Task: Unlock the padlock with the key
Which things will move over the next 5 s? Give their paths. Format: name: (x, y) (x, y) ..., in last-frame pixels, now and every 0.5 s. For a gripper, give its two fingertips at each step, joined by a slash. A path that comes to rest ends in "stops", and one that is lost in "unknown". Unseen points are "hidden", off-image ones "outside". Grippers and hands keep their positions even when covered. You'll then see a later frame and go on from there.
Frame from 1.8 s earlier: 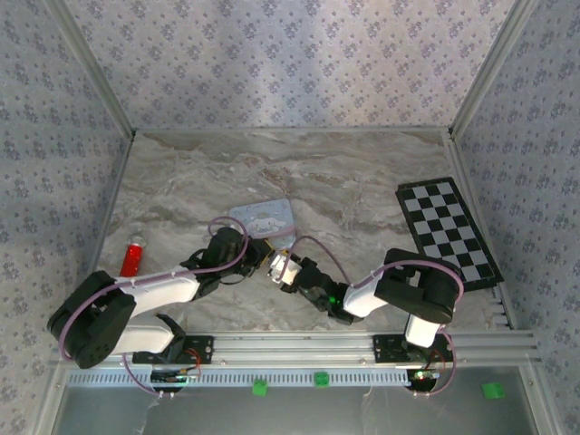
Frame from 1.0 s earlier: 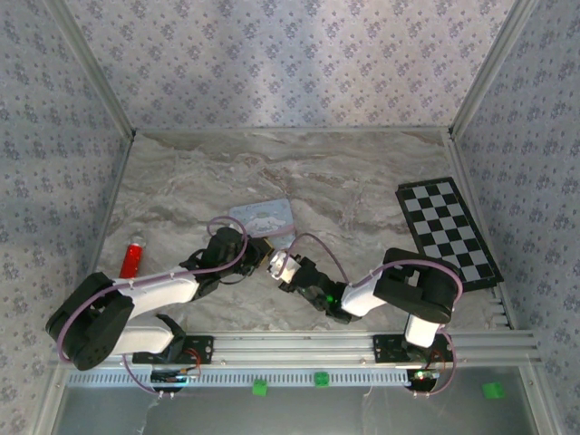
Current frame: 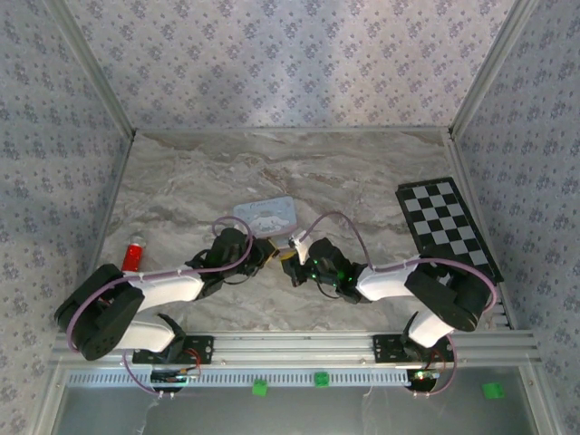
light blue tin box: (266, 222) (266, 226) (266, 227) (266, 227) (270, 225) (278, 220) (280, 218) stops
small black padlock: (275, 250) (275, 251) (277, 251) (276, 250) (283, 245) (293, 239) (293, 241) (292, 246) (292, 248) (288, 248) (286, 247)
small silver key: (282, 255) (284, 255) (287, 255) (286, 254) (293, 247) (303, 241) (301, 246) (296, 254) (294, 259) (286, 257) (281, 256)
robot's left gripper: (273, 250)/(275, 247) (266, 251)/(272, 242) (232, 248)/(243, 234) (220, 247)/(236, 235) (233, 243)/(248, 233) (253, 245)/(268, 235) (256, 243)/(270, 234) (256, 243)/(270, 234) (258, 243)/(272, 234) stops
robot's right gripper: (282, 259)/(282, 259) (285, 257)/(286, 257) (289, 259)/(289, 259) (285, 257)/(285, 257) (293, 249)/(293, 249) (306, 240)/(306, 240) (305, 249)/(308, 249) (303, 255)/(308, 255) (298, 250)/(308, 249) (292, 244)/(301, 244) (289, 240)/(294, 241)

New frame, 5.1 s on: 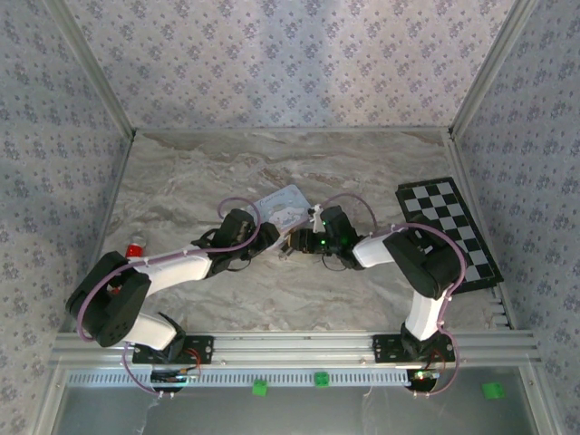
light blue tin box: (282, 214) (282, 213) (282, 212) (281, 212) (280, 213) (279, 212) (276, 210) (273, 208) stops
small black padlock: (285, 247) (282, 246) (280, 244) (281, 244) (282, 245) (283, 244) (284, 241) (283, 239) (282, 237) stops
robot's left gripper: (263, 244)/(276, 234) (264, 245)/(277, 235) (265, 246)/(278, 236) (264, 248)/(277, 238) (263, 251)/(277, 240) (263, 251)/(277, 240) (262, 252)/(275, 241) (255, 245)/(268, 235) (253, 240)/(267, 229) stops

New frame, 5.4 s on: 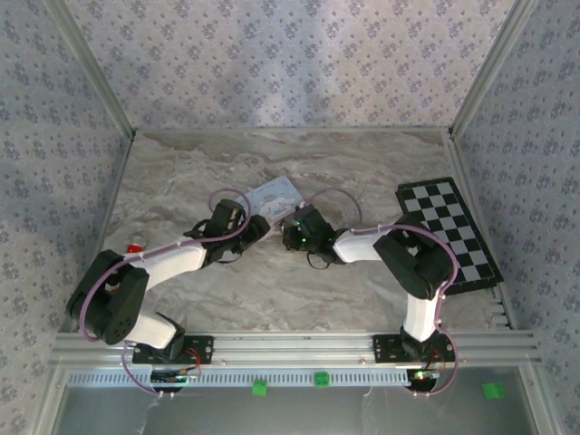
small black padlock: (286, 234) (290, 231) (294, 229) (296, 226) (301, 222) (304, 219) (325, 217) (339, 250) (335, 282) (329, 293) (328, 294)
small silver key: (287, 246) (291, 243) (295, 241) (297, 237) (302, 232) hidden hidden (342, 269) (336, 295) (331, 306) (331, 308)
robot's left gripper: (252, 238)/(266, 227) (264, 237)/(277, 227) (266, 237)/(280, 226) (267, 235)/(280, 224) (265, 232)/(278, 221) (262, 228)/(275, 216) (248, 226)/(261, 214) (213, 243)/(233, 238) (199, 255)/(222, 253) (194, 260)/(218, 255) (182, 263)/(211, 253)
robot's right gripper: (287, 237)/(290, 238) (289, 236)/(291, 237) (292, 233)/(294, 234) (295, 228)/(297, 229) (299, 222)/(300, 224) (299, 218)/(300, 220) (319, 216)/(321, 218) (335, 245)/(338, 246) (331, 289)/(334, 289) (328, 297)/(334, 298) (336, 282)/(349, 284)

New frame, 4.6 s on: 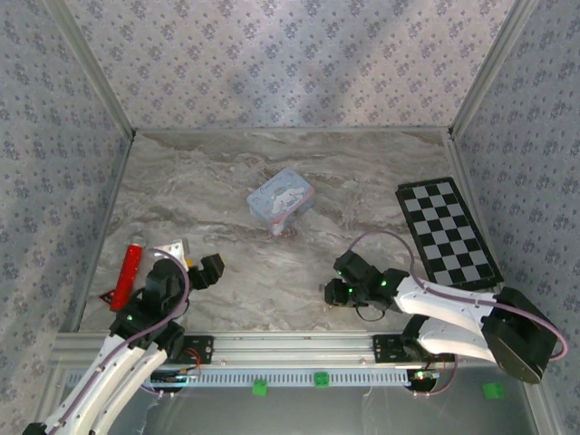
robot's left gripper: (193, 262)/(218, 256) (177, 262)/(207, 250) (141, 246)/(174, 227) (151, 231)/(185, 225) (162, 222)/(195, 221) (163, 211)/(194, 209) stops
robot's right gripper: (328, 296)/(335, 296) (341, 275)/(354, 277) (363, 231)/(381, 236) (379, 217)/(409, 219) (388, 214)/(417, 216) (390, 216)/(419, 218) (394, 216)/(422, 218) (391, 209)/(418, 211) stops

